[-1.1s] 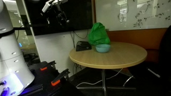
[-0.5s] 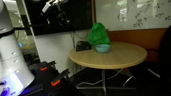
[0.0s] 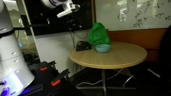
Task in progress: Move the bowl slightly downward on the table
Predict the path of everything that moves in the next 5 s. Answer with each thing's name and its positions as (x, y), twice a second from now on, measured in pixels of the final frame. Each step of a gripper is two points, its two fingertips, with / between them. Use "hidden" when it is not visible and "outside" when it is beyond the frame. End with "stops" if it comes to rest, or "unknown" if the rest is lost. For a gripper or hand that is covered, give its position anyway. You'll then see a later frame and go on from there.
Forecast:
light blue bowl: (103, 48) (103, 48) (103, 48) (103, 48) (103, 48) (103, 48) (97, 49) (87, 49) (82, 50) stops
gripper: (81, 30)/(73, 32) (94, 35)/(86, 38) (97, 43)/(90, 45) (100, 46)/(93, 48) (98, 47)/(96, 48) (97, 48)/(97, 48) (90, 48)/(90, 48) (79, 47)/(79, 47) (76, 49)/(75, 49) (74, 49)/(74, 49) (76, 49)/(74, 49)

